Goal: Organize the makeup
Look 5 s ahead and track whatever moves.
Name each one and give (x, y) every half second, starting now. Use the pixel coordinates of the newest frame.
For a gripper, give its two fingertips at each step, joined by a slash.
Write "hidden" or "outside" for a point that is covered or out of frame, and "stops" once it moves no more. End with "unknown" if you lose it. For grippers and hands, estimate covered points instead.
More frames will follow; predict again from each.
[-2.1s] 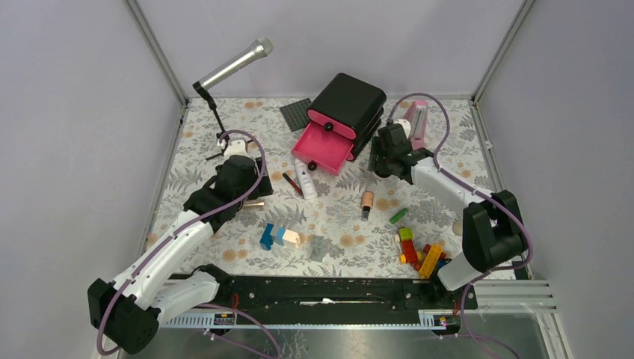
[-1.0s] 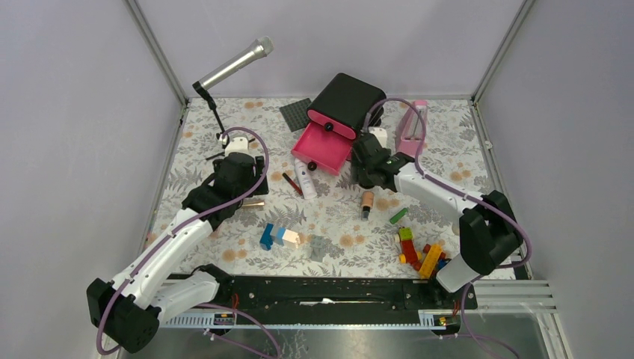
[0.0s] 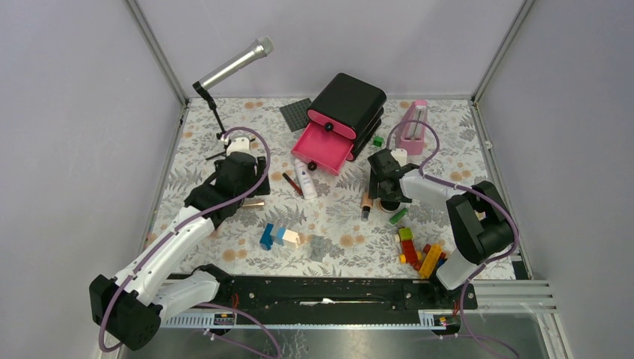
robot's left gripper: (237, 183)/(263, 180) (235, 198)/(259, 188) (235, 209)/(256, 194) (237, 210)/(256, 196) (245, 212)/(256, 197) (250, 213)/(258, 197) (252, 208)/(254, 204) (269, 189)/(273, 186) (316, 142)/(321, 142) (312, 135)/(317, 136) (306, 142)/(315, 145)
robot's right gripper: (378, 196)/(402, 198) (379, 178)/(404, 180) (367, 178)/(392, 177) (341, 198)/(363, 191) (345, 196)/(368, 188) (347, 199)/(371, 191) (349, 199)/(373, 190) (351, 198)/(375, 189) stops

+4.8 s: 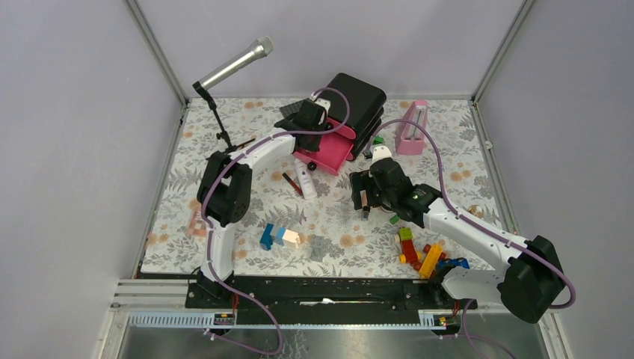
red lip gloss with black cap: (292, 184) (292, 184) (292, 184) (292, 184) (288, 183) (281, 182) (274, 180) (286, 168) (304, 153) (313, 144) (312, 143)
white cosmetic tube: (305, 179) (305, 179) (305, 179) (305, 179) (309, 179) (315, 178) (320, 178) (324, 178) stops
robot's left gripper: (310, 144)/(314, 145) (303, 137)/(316, 141) (274, 138)/(288, 133) (274, 175)/(285, 167) (277, 179)/(287, 172) (290, 180)/(292, 179) (273, 182)/(275, 182) (306, 137)/(308, 137) (321, 139)/(322, 140) (318, 141)/(319, 142) (316, 135)/(318, 136)

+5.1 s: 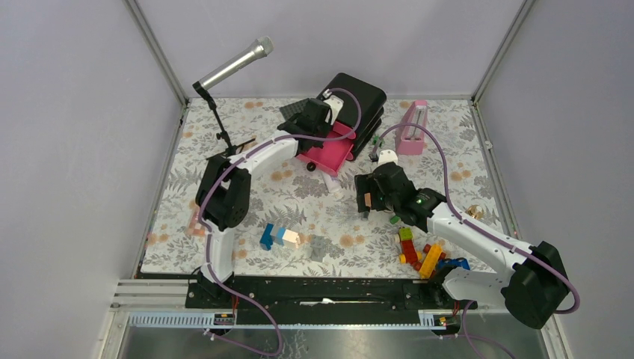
square brown eyeshadow palette: (204, 222) (204, 222) (208, 222) (208, 222) (208, 222) (208, 222) (208, 222) (211, 224) (221, 230) (226, 232) (226, 232)
robot's left gripper: (317, 136)/(318, 137) (309, 130)/(322, 136) (280, 132)/(301, 134) (233, 188)/(259, 172) (208, 218)/(225, 195) (189, 226)/(198, 201) (181, 225)/(192, 202) (192, 216)/(203, 196) (229, 207)/(244, 191) (217, 201)/(233, 182) (200, 208)/(213, 187)
robot's right gripper: (358, 199)/(384, 193) (358, 199)/(384, 193) (359, 198)/(385, 192) (359, 197)/(385, 192) (358, 199)/(384, 193) (354, 205)/(379, 198) (352, 208)/(377, 202) (352, 207)/(377, 201) (350, 204)/(375, 199) (350, 204)/(375, 199) (345, 196)/(370, 191)

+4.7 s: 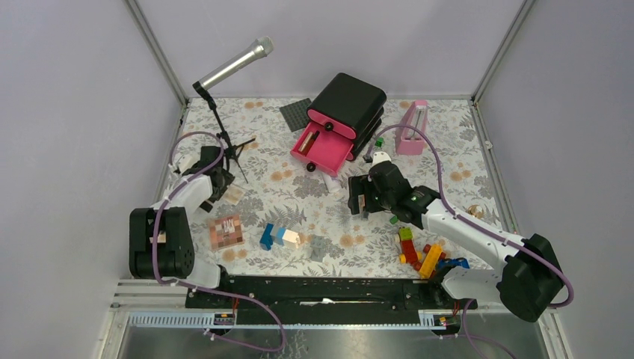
slim beige eyeshadow palette: (231, 193) (230, 193) (241, 189) (263, 183) (276, 181) (284, 179) stops
silver microphone on tripod: (228, 102) (228, 102) (229, 101) (238, 97) stops
robot's left gripper: (208, 205)/(223, 185) (204, 202)/(217, 183) (230, 189)/(243, 177) (262, 184)/(274, 176) (268, 187)/(281, 179) (278, 190)/(286, 185) (268, 194)/(277, 189) (248, 197)/(261, 189) (253, 186)/(266, 178) (259, 181)/(271, 174) (258, 179)/(269, 172)
robot's right gripper: (349, 204)/(374, 198) (343, 191)/(368, 185) (345, 190)/(370, 185) (346, 189)/(371, 184) (346, 189)/(372, 184) (348, 189)/(373, 185) (347, 190)/(372, 185) (304, 193)/(327, 188) (289, 184)/(312, 183) (288, 181)/(311, 178) (293, 180)/(316, 174)

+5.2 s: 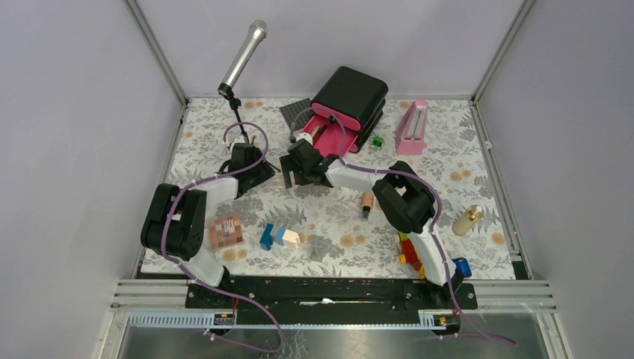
slim beige eyeshadow palette: (282, 179) (281, 179) (281, 180) (281, 181) (281, 181) (284, 180) (288, 179) (302, 180) (313, 186) (316, 192) (319, 191)
robot's left gripper: (261, 177)/(272, 171) (269, 180)/(278, 175) (270, 182)/(276, 178) (268, 185)/(271, 183) (268, 186)/(269, 186) (267, 178)/(268, 177) (276, 174)/(276, 174) (299, 174)/(299, 174) (306, 179)/(307, 179) stops
robot's right gripper: (288, 181)/(309, 176) (285, 186)/(299, 182) (283, 187)/(296, 183) (283, 187)/(296, 182) (283, 187)/(296, 182) (292, 190)/(309, 184) (298, 189)/(317, 175) (311, 200)/(325, 177) (319, 204)/(331, 178) (320, 203)/(329, 184) (322, 196)/(322, 195)

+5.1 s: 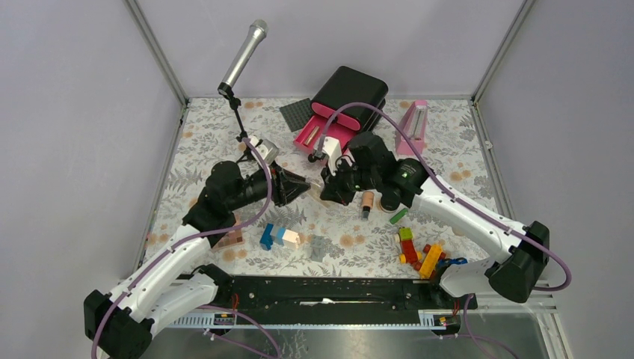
slim beige eyeshadow palette: (320, 190) (335, 157) (332, 133) (325, 132) (324, 131) (327, 143) stops
robot's left gripper: (305, 179)/(310, 184) (271, 153)/(297, 160) (255, 157)/(284, 160) (255, 159)/(284, 161) (255, 160)/(284, 163) (256, 161)/(285, 164) (256, 161)/(286, 164) (258, 162)/(287, 165) (254, 167)/(284, 167) (220, 198)/(247, 183) (199, 230)/(217, 206)
robot's right gripper: (321, 196)/(321, 196) (337, 160)/(337, 160) (334, 134)/(334, 134) (326, 133)/(326, 133) (326, 134)/(326, 134) (328, 143)/(328, 143) (323, 131)/(328, 136) (327, 133)/(339, 144) (335, 126)/(350, 134) (336, 149)/(356, 152) (307, 184)/(327, 178)

